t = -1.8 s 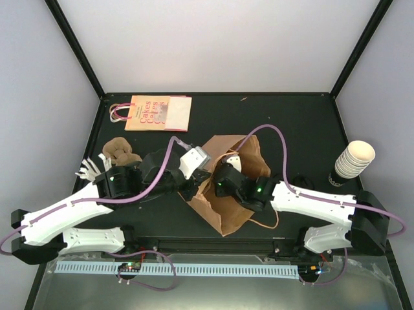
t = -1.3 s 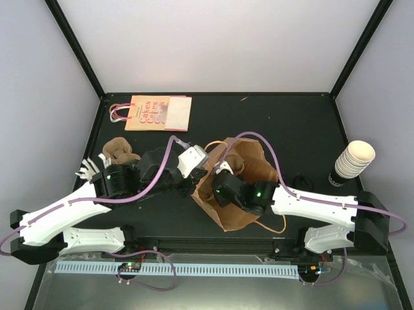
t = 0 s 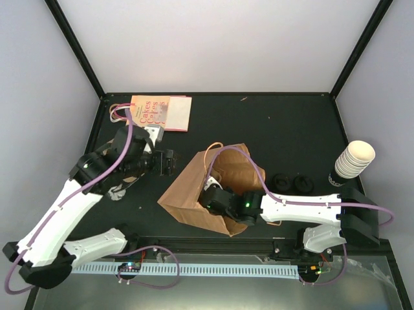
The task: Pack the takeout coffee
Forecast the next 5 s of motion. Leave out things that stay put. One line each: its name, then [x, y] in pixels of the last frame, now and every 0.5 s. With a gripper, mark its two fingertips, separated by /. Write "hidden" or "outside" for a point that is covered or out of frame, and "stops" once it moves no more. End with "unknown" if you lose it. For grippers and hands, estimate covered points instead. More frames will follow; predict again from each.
brown paper bag: [215, 189] [215, 189] [216, 190] [219, 192] [221, 201] [221, 210] [221, 213] [217, 214] stops
left gripper: [177, 155]/[175, 173] [167, 168]/[165, 182] [162, 183]/[160, 194] [166, 191]/[164, 200] [175, 183]/[173, 191] [178, 172]/[177, 183] [183, 162]/[181, 174] [196, 162]/[192, 170] [203, 161]/[199, 169] [207, 161]/[203, 170] [208, 162]/[204, 170]
right gripper: [197, 195]/[202, 190] [197, 195]/[202, 190] [197, 195]/[203, 190] [197, 196]/[203, 191] [197, 200]/[203, 196] [200, 205]/[207, 203] [203, 203]/[211, 202] stops

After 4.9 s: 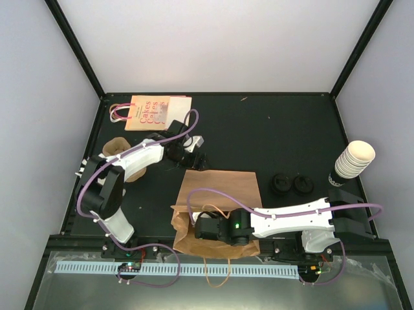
left gripper: [208, 161]/[204, 170] [210, 164]/[206, 172] [212, 164]/[208, 171] [209, 164]/[205, 172] [208, 166]/[203, 173] [209, 167]/[204, 174] [208, 167]/[203, 174] [208, 167]/[203, 175] [200, 162]/[195, 172] [200, 172]/[198, 186] [202, 182]/[203, 197]

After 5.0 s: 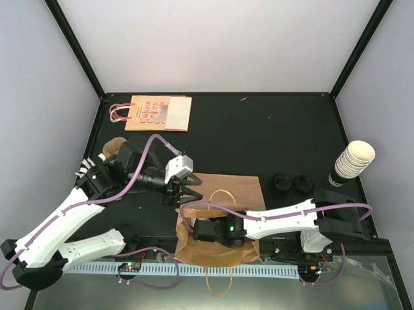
brown paper bag: [220, 219] [220, 219] [220, 219] [221, 219] [220, 220] [217, 223] [215, 226] [216, 223] [217, 222] [217, 223] [216, 226]
left gripper: [202, 181]/[202, 197] [211, 194]/[209, 205] [215, 201]/[213, 207] [214, 200]/[213, 203] [213, 197]/[212, 200] [211, 195]/[209, 198] [208, 193]/[207, 196] [210, 195]/[208, 198] [211, 197]/[209, 199] stops
right gripper: [205, 207]/[213, 207] [205, 207]/[213, 207] [205, 207]/[213, 208] [207, 208]/[216, 209] [209, 210]/[221, 211] [209, 214]/[222, 216] [208, 218]/[224, 220] [208, 215]/[223, 217] stops

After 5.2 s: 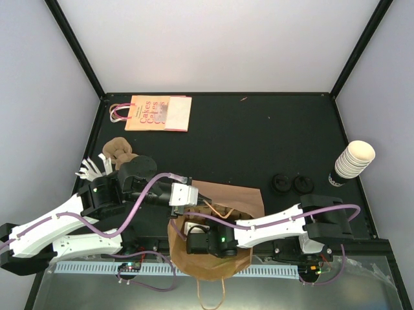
brown paper bag: [215, 227] [215, 224] [215, 224] [218, 223] [221, 223] [224, 222] [224, 217] [220, 208] [215, 200] [216, 201] [213, 198]
pulp cup carrier: [218, 213] [219, 209] hidden hidden hidden hidden hidden hidden [215, 206] stops
left gripper: [212, 200]/[211, 203] [212, 201]/[211, 203] [213, 200]/[212, 203] [214, 198]/[213, 201] [215, 196]/[214, 199] [216, 193]/[214, 196] [216, 188]/[215, 190] [215, 179]/[214, 182] [213, 170]/[213, 173] [208, 168]/[207, 171] [204, 167]/[204, 170]
right gripper: [206, 215]/[221, 217] [206, 208]/[221, 210] [207, 205]/[221, 207] [208, 206]/[223, 207] [211, 207]/[225, 208] [213, 207]/[228, 208] [216, 201]/[233, 202] [224, 204]/[236, 208] [234, 209]/[239, 215] [235, 157]/[254, 187] [236, 168]/[248, 192]

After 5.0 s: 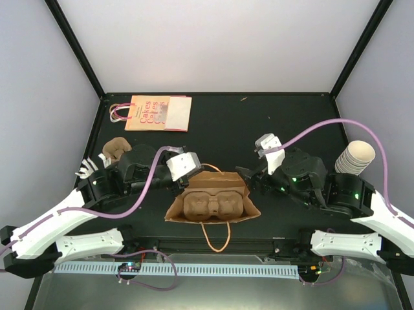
brown paper bag: [213, 198] [204, 198] [203, 203] [204, 209] [203, 213] [204, 212] [205, 198] [200, 168] [192, 157] stops
pulp cup carrier: [213, 205] [206, 200] [206, 201] [206, 202] [203, 202] [205, 202] [205, 198] hidden hidden hidden hidden
left gripper: [204, 167]/[204, 170] [199, 168]/[198, 171] [197, 174]/[197, 178] [197, 182]/[196, 185] [195, 191]/[194, 194] [195, 195]/[195, 197] [196, 166]/[195, 169] [181, 129]/[180, 133] [169, 120]/[168, 124] [171, 123]/[162, 145] [176, 147]/[188, 172]
right gripper: [236, 168]/[248, 192] [229, 183]/[241, 196] [227, 198]/[239, 209] [227, 214]/[239, 223] [225, 225]/[240, 235] [227, 219]/[241, 231] [232, 183]/[245, 198] [240, 129]/[246, 146] [238, 136]/[246, 154] [240, 143]/[248, 162] [245, 152]/[253, 170]

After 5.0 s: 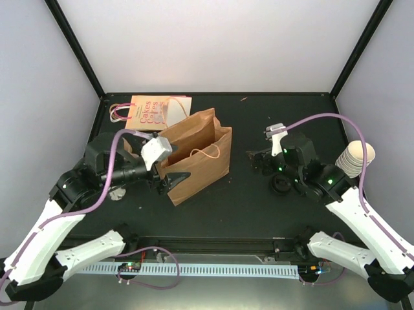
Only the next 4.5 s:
brown paper bag: [193, 157] [193, 157] [198, 158] [206, 159] [215, 160] [215, 159] [213, 158] stops
left gripper: [177, 149]/[190, 174] [190, 139]/[201, 162] [205, 129]/[213, 151] [218, 128]/[221, 142] [231, 126]/[229, 133] [212, 138]/[210, 147] [182, 155]/[182, 169] [159, 171]/[160, 189] [174, 188]/[173, 201] [189, 204]/[186, 213]
right gripper: [246, 152]/[254, 171] [248, 152]/[256, 171] [248, 152]/[255, 172] [249, 155]/[254, 174] [250, 157]/[254, 175] [251, 162]/[254, 180] [253, 168]/[254, 186] [252, 175]/[252, 193] [238, 190]/[241, 204] [223, 205]/[229, 215]

